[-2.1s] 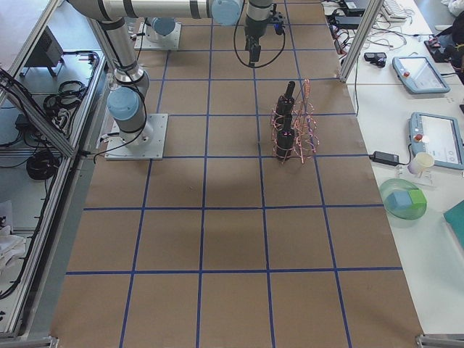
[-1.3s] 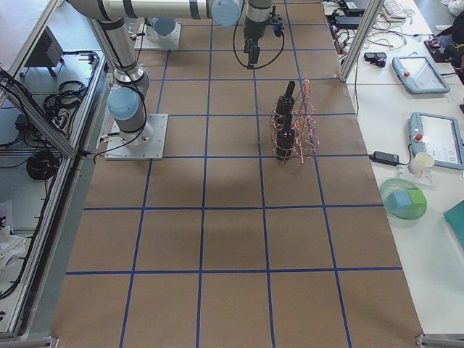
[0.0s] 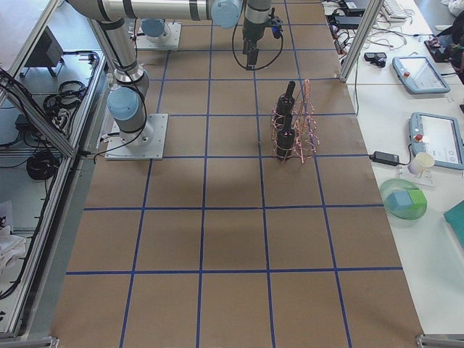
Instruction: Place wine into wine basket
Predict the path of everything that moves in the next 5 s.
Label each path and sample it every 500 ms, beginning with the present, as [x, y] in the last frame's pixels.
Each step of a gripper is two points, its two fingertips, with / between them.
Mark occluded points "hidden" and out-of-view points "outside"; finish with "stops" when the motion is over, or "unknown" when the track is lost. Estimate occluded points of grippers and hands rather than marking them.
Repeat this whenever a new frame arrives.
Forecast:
dark wine bottle: hidden hidden hidden [225, 45] [221, 47] [218, 49] [217, 50] stops
robot's left gripper: outside [236, 6]/[239, 9] [227, 20]/[230, 23] [221, 24]/[225, 27] [219, 27]/[222, 30] [218, 27]/[221, 30] [217, 29]/[220, 32] stops

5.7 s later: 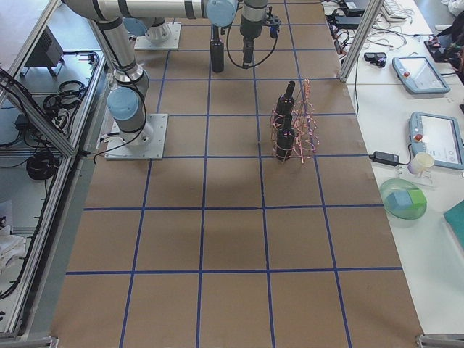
robot's left gripper: [219, 27]/[224, 33] [232, 6]/[238, 15] outside outside outside outside stops
robot's right gripper: [245, 53]/[245, 68] [245, 54]/[244, 69] [245, 54]/[244, 69] [245, 54]/[244, 69] [244, 51]/[244, 65] [237, 27]/[239, 40] [229, 11]/[231, 23] [225, 12]/[228, 23] [221, 19]/[224, 29] [220, 22]/[223, 32] [219, 24]/[222, 34]

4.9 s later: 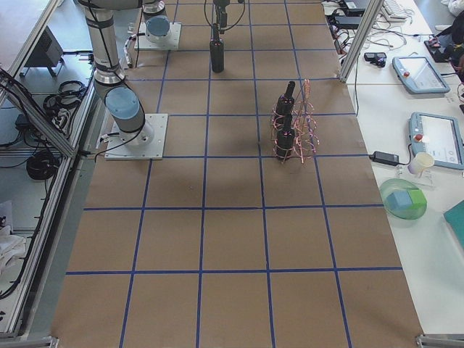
dark wine bottle: [217, 52] [217, 52] [217, 52] [217, 52] [216, 52] [216, 51] [217, 50] [229, 53] [241, 58] [250, 74] [258, 89]
robot's right gripper: [219, 24]/[222, 34] [218, 27]/[221, 36] [217, 30]/[219, 38] [215, 32]/[217, 38] [215, 32]/[217, 38] [215, 33]/[216, 36] [216, 31]/[217, 35] [228, 30]/[229, 34] [240, 36]/[243, 40] [249, 52]/[252, 57] [253, 69]/[258, 73]

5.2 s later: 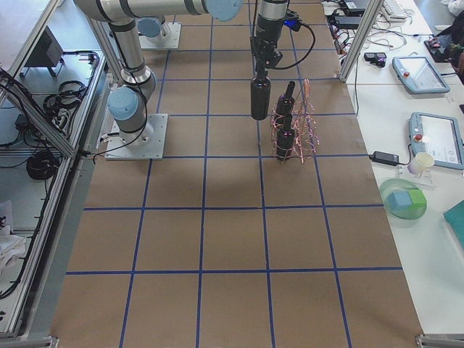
dark wine bottle: [260, 94] [269, 98] [278, 102] [283, 105] [285, 106] [288, 108] [288, 110] [287, 111] [287, 113] [287, 115] [285, 117]
robot's right gripper: [258, 71]/[263, 76] [271, 78]/[276, 83] [276, 82]/[282, 86] [284, 85]/[290, 89] [287, 86]/[293, 90] [288, 88]/[293, 93] [288, 90]/[293, 95] [287, 93]/[293, 98] [286, 96]/[292, 100] [287, 97]/[292, 102] [285, 100]/[291, 104]

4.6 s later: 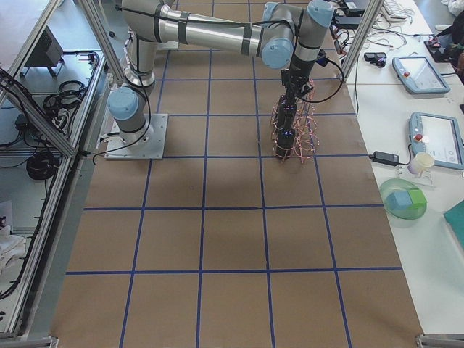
dark wine bottle: [287, 115] [285, 118] [286, 121] [293, 127] [300, 132] stops
copper wire wine basket: [296, 128] [294, 128] [296, 129] [304, 132] [311, 135] stops
dark wine bottle: [285, 107] [284, 107] [284, 109] [289, 113] [294, 118] stops
dark wine bottle: [286, 138] [284, 138] [286, 140] [296, 146] [306, 151] stops
robot's right gripper: [287, 98]/[292, 103] [285, 100]/[290, 105] [281, 104]/[287, 109] [281, 105]/[286, 110] [277, 95]/[292, 107] [277, 90]/[293, 102] [277, 87]/[292, 100] [277, 75]/[286, 89] [273, 56]/[275, 70] [264, 44]/[263, 58] [257, 43]/[256, 58]

